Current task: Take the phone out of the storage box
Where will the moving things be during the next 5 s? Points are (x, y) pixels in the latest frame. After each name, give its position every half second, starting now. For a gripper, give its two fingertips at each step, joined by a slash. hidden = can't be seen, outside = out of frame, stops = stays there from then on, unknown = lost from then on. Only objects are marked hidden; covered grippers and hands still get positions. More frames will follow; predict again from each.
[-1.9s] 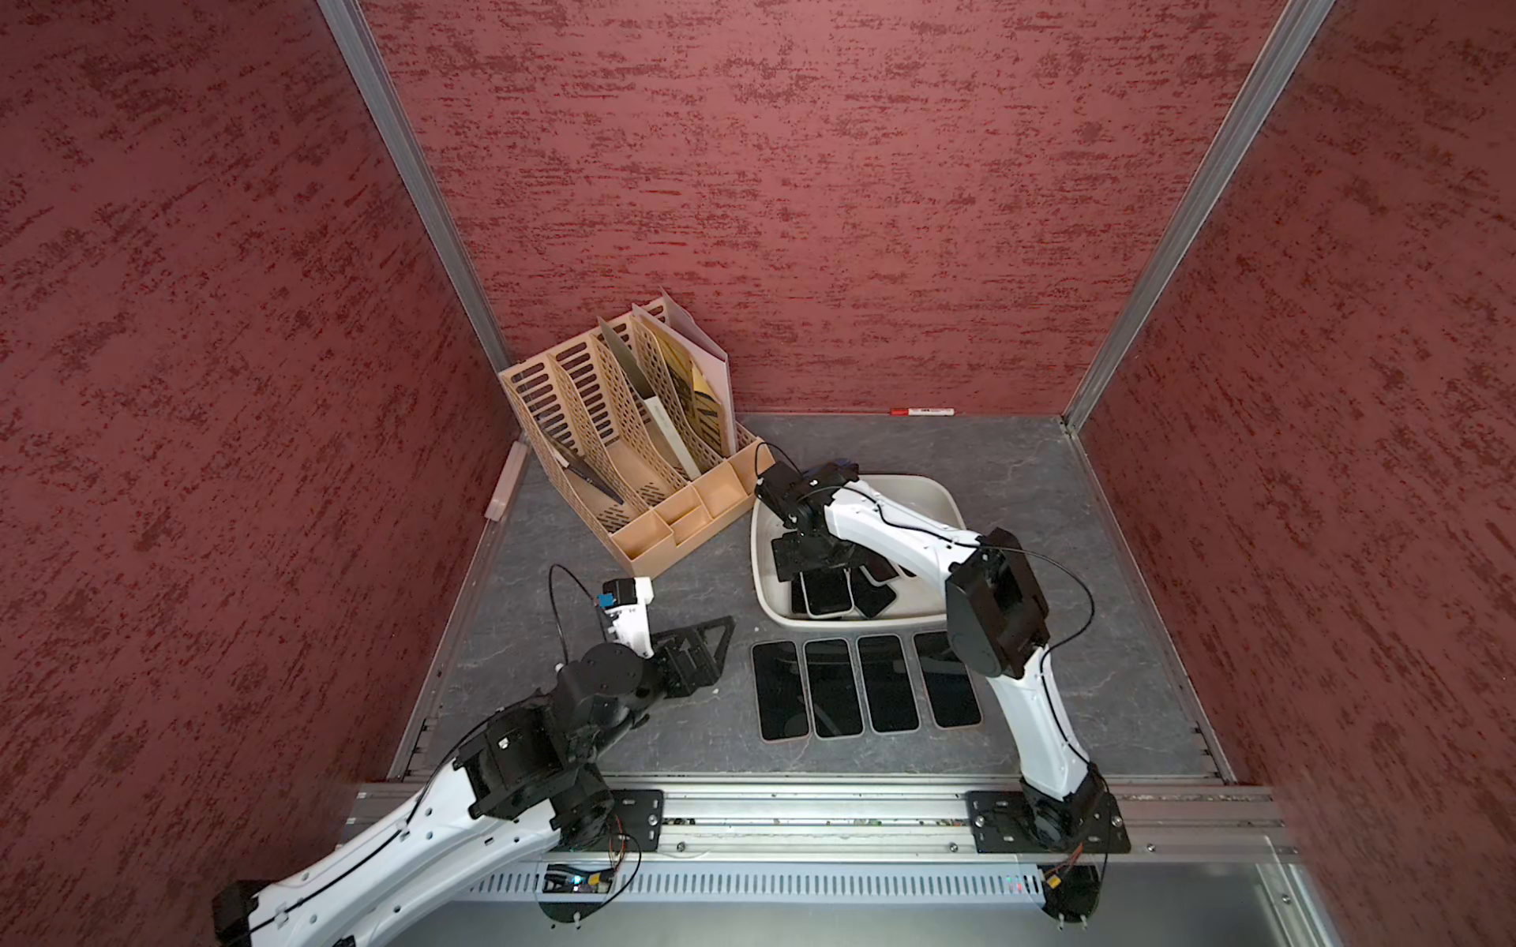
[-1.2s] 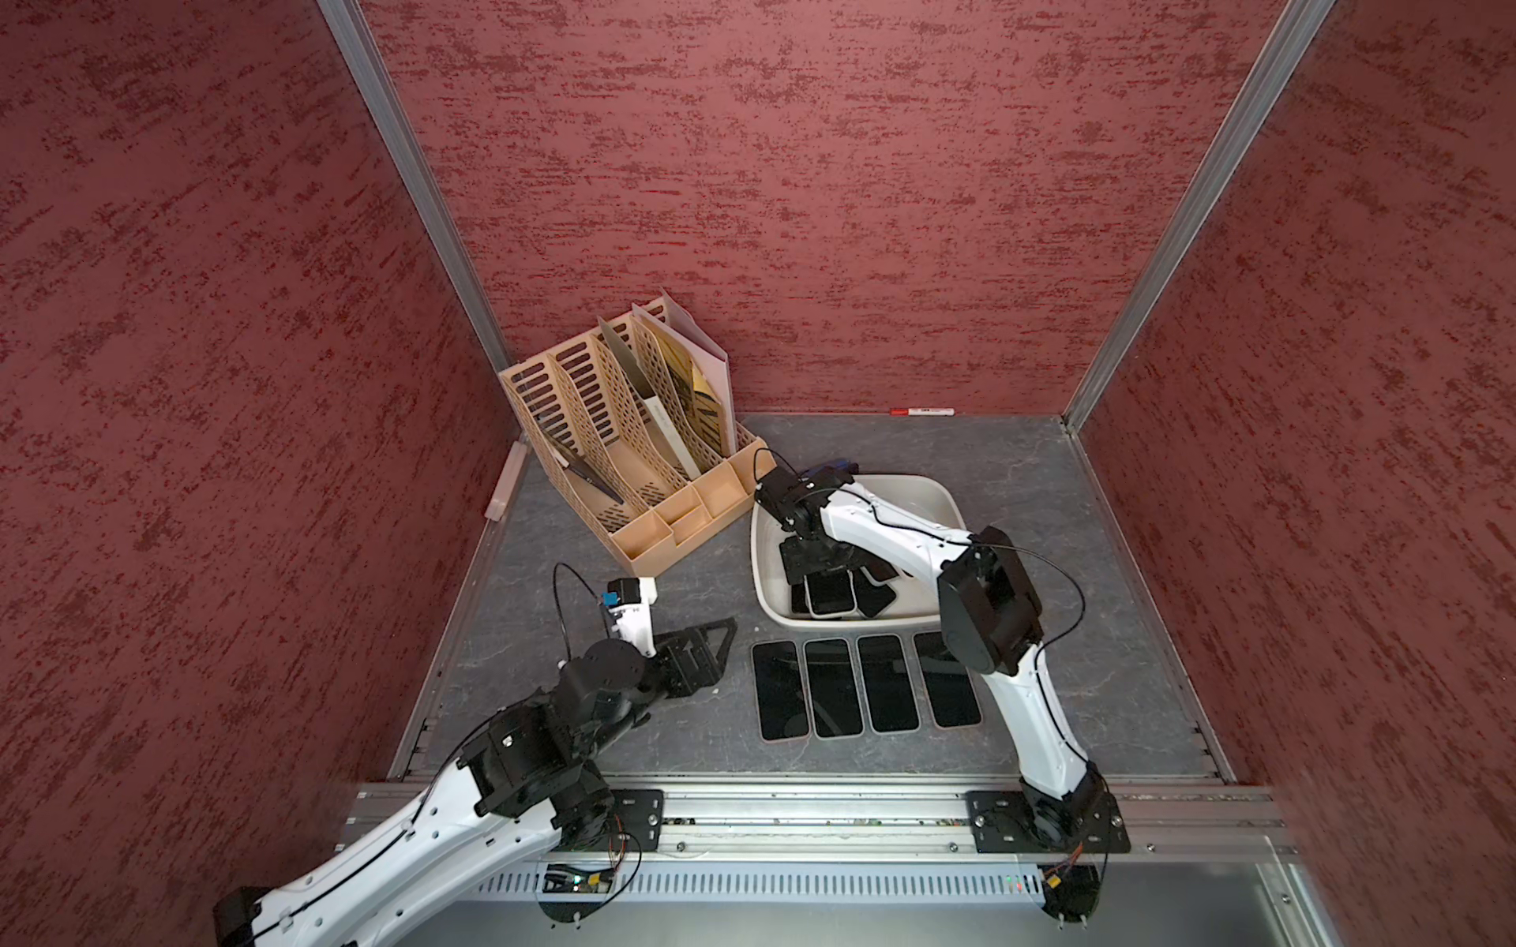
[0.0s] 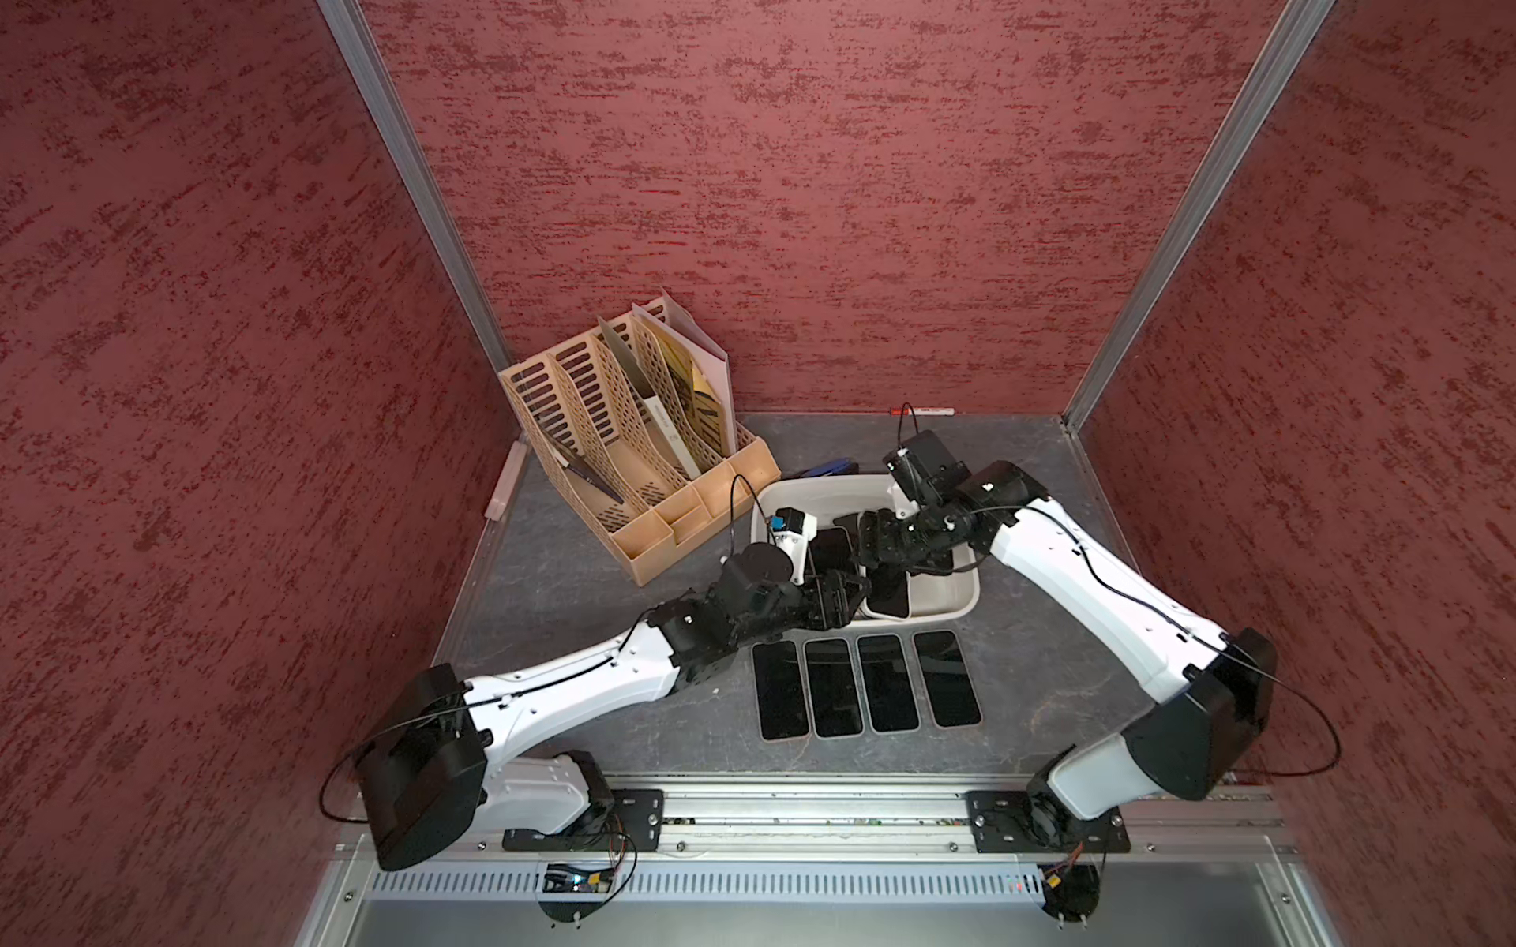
black phone with white edge: (886, 566) (881, 573) (830, 585) (760, 616) (739, 662) (729, 680) stops
robot's left gripper: (834, 584)/(870, 585) (872, 583)/(877, 583) (841, 601)/(847, 600) (735, 645)/(741, 643) (723, 691)/(729, 688) (723, 695)/(730, 692) (697, 713)/(729, 696) (689, 705)/(725, 686) (705, 691)/(742, 674) (701, 655)/(743, 634) (755, 613)/(800, 609)
robot's right gripper: (857, 557)/(904, 563) (856, 561)/(903, 569) (848, 551)/(906, 558) (853, 538)/(909, 544) (848, 558)/(904, 563) (843, 578)/(898, 578) (821, 576)/(873, 570) (812, 575)/(864, 567) (809, 575)/(855, 566) (820, 568)/(862, 559) (841, 528)/(885, 531)

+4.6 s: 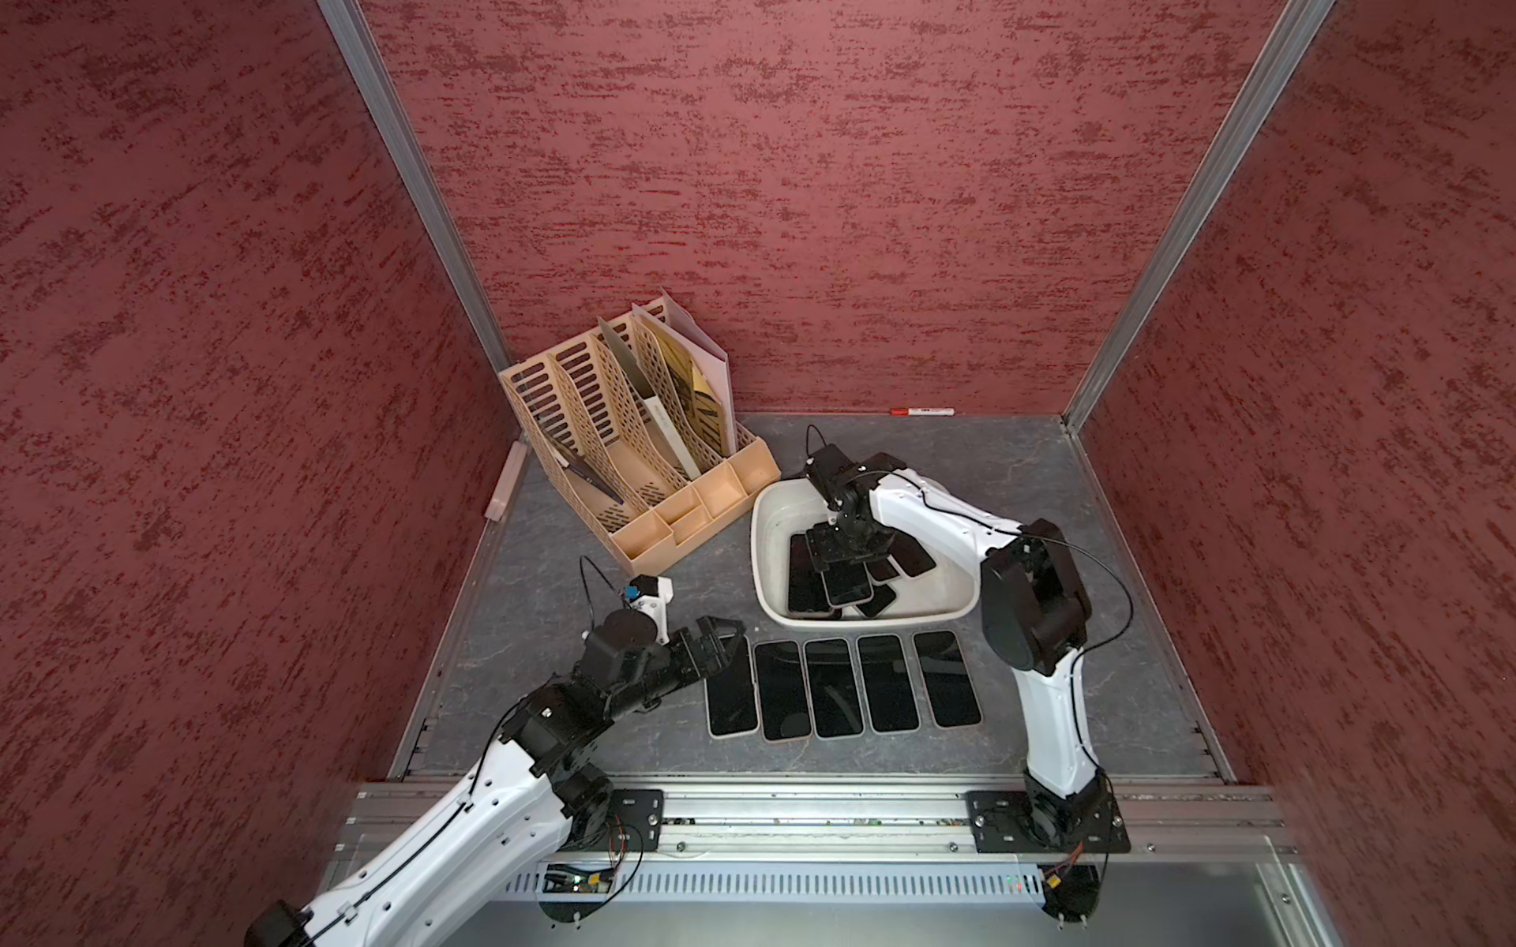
black phone with dark edge: (841, 563) (856, 557) (870, 551) (877, 548) (871, 552) (808, 584) (722, 645) (690, 681) stops
robot's left gripper: (702, 649)/(743, 629) (766, 609)/(811, 606) (820, 578)/(861, 581) (832, 569)/(868, 571) (868, 571)/(872, 571) (808, 604)/(812, 603) (706, 687)/(711, 684) (681, 715)/(686, 712) (685, 710)/(690, 707) (668, 718)/(703, 696) (673, 685)/(720, 658)
robot's right gripper: (823, 565)/(864, 557) (842, 528)/(886, 531) (855, 535)/(899, 541) (850, 541)/(894, 548) (847, 542)/(892, 551) (864, 526)/(918, 531) (869, 526)/(919, 523) (878, 550)/(926, 543) (880, 547)/(927, 539) (878, 544)/(924, 536) (866, 543)/(908, 540)

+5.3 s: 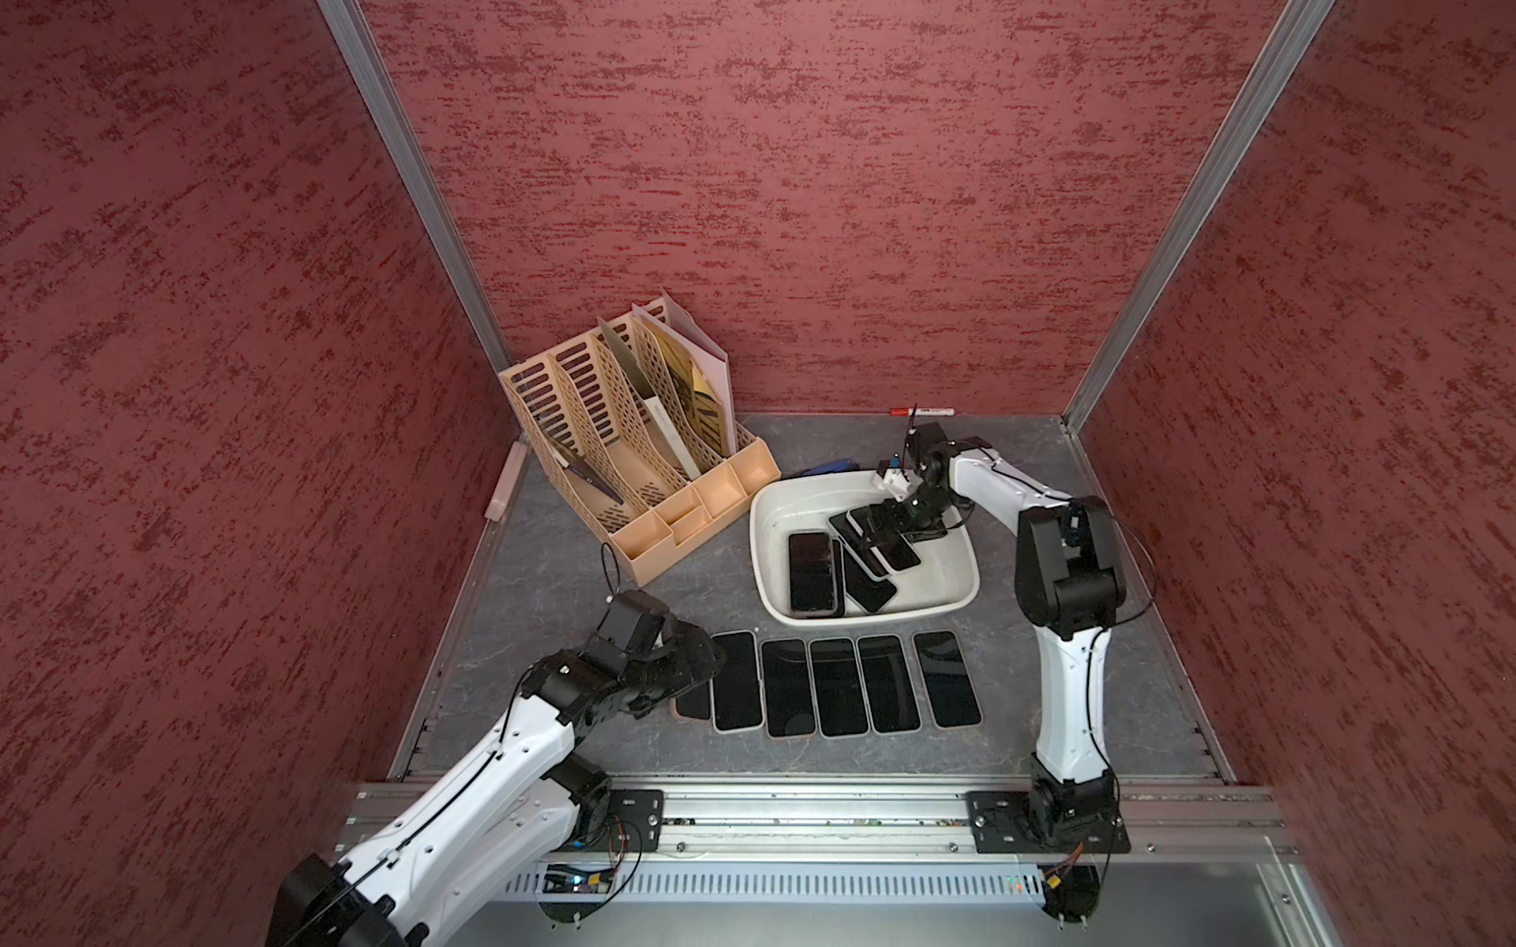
black phone with pink edge: (888, 537) (879, 535) (889, 543) (898, 565) (908, 571) (910, 571) (910, 571) (910, 555) (907, 536) (908, 549) (899, 571)
robot's left gripper: (674, 685)/(724, 657) (653, 695)/(705, 662) (670, 647)/(718, 617) (765, 578)/(800, 550) (814, 560)/(851, 535) (767, 576)/(804, 551) (744, 580)/(781, 553) (738, 588)/(776, 562) (752, 587)/(789, 564) (777, 576)/(814, 555) (833, 536)/(859, 521)
robot's right gripper: (863, 545)/(904, 542) (858, 551)/(897, 545) (866, 556)/(902, 550) (883, 534)/(921, 528) (881, 573)/(930, 565) (881, 580)/(932, 577) (885, 581)/(934, 580) (887, 575)/(930, 575) (880, 539)/(922, 540) (904, 544)/(948, 544) (864, 587)/(905, 583)

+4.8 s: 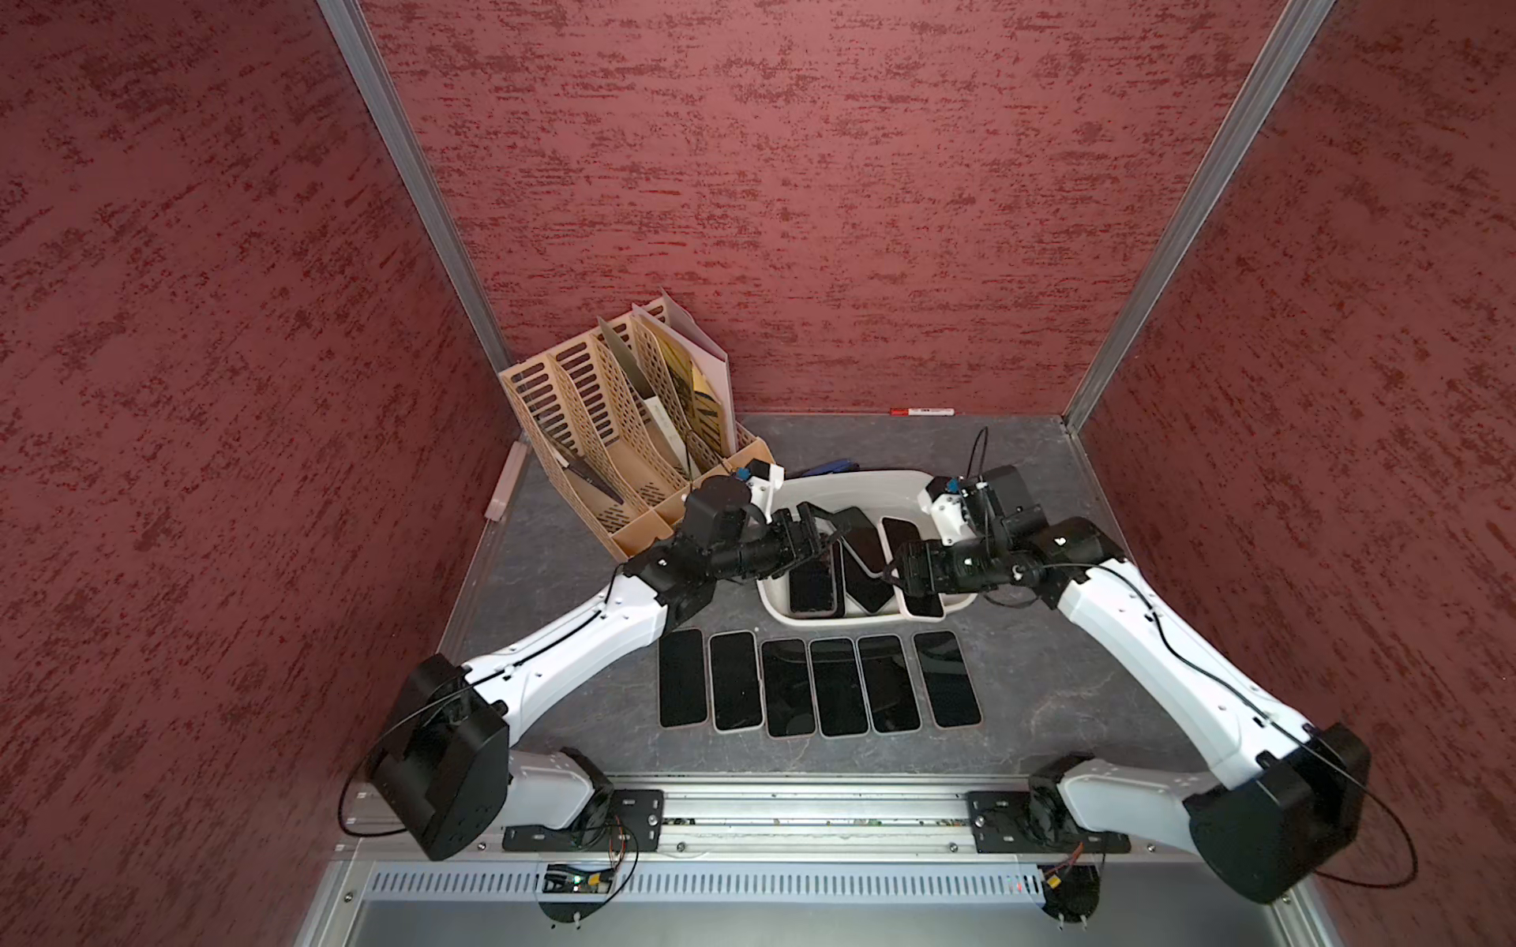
black phone with pink edge: (912, 568) (879, 575) (872, 573) (867, 578) (737, 604) (667, 672) (651, 667) (648, 656) (640, 658) (654, 668) (662, 668)
robot's left gripper: (817, 543)/(848, 525) (840, 541)/(862, 528) (852, 550)/(868, 541) (853, 554)/(857, 551) (723, 577)/(730, 575) (653, 638)/(660, 635) (642, 633)/(649, 631) (638, 609)/(646, 607) (638, 623)/(645, 622) (655, 634)/(662, 633) (663, 633)/(671, 632)
robot's right gripper: (885, 575)/(928, 573) (850, 586)/(891, 581) (844, 584)/(884, 578) (838, 584)/(887, 575) (838, 558)/(888, 550) (824, 556)/(870, 548) (832, 558)/(877, 548) (836, 563)/(882, 554) (836, 561)/(882, 552) (847, 558)/(893, 548) (848, 559)/(895, 549)

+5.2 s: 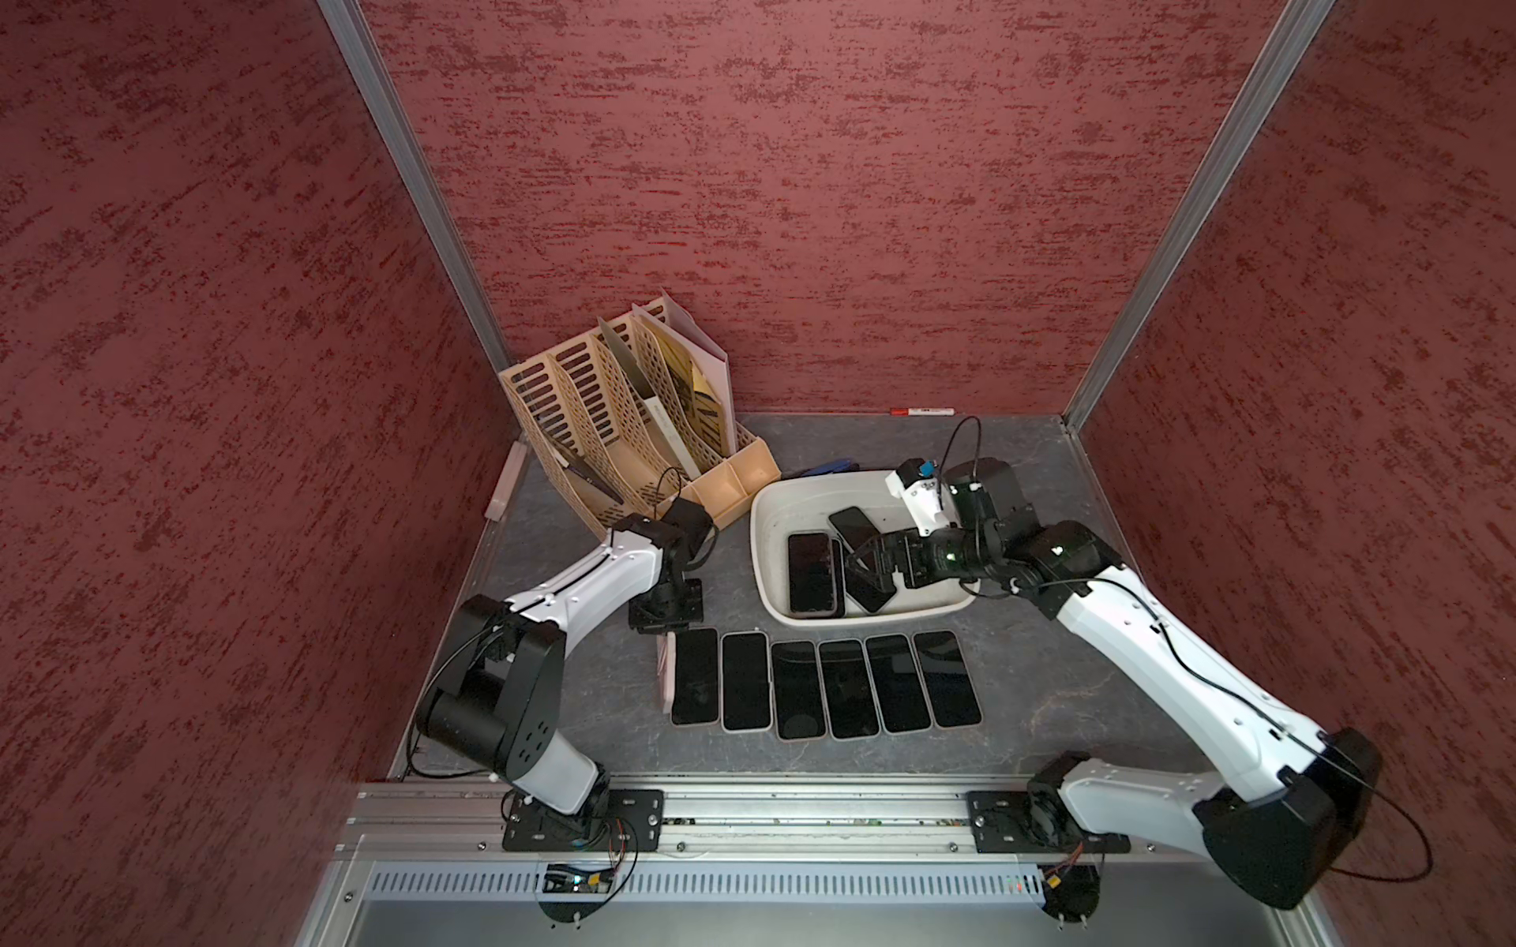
black phone with pink edge: (666, 668) (664, 668) (660, 668) (640, 671) stops
robot's left gripper: (673, 632)/(681, 631) (664, 632)/(672, 630) (655, 634)/(663, 631) (628, 655)/(664, 642) (625, 635)/(685, 615) (654, 637)/(708, 613) (650, 635)/(704, 610) (680, 605)/(724, 574) (711, 583)/(741, 551) stops

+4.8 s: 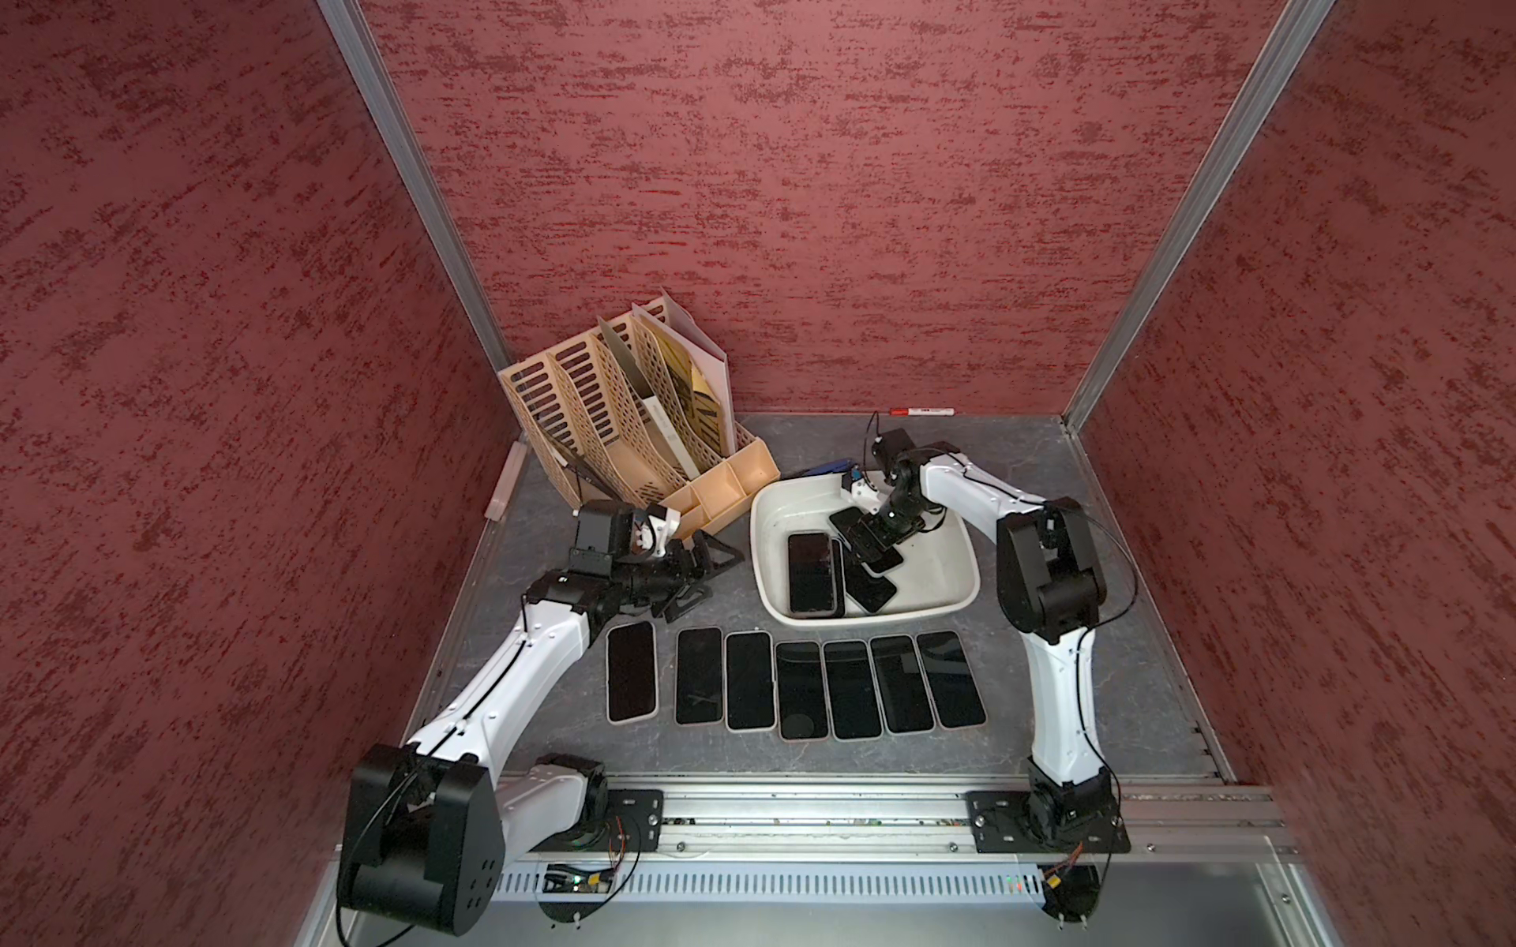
black phone with silver edge: (865, 540) (875, 534) (901, 507) (959, 539) (1007, 595) (1012, 563) (1004, 554) stops
robot's left gripper: (713, 591)/(742, 557) (720, 587)/(748, 554) (767, 602)/(800, 574) (779, 600)/(816, 585) (762, 613)/(802, 608) (736, 620)/(776, 612) (729, 605)/(770, 587) (738, 592)/(775, 571) (739, 582)/(774, 560) (727, 571)/(758, 548) (698, 589)/(731, 568)
robot's right gripper: (857, 559)/(888, 540) (865, 559)/(898, 543) (881, 521)/(919, 505) (944, 564)/(993, 554) (986, 616)/(1041, 625) (988, 561)/(1038, 571) (984, 553)/(1028, 565) (976, 564)/(1021, 575) (994, 528)/(1050, 544) (840, 512)/(896, 515) (788, 561)/(843, 557)

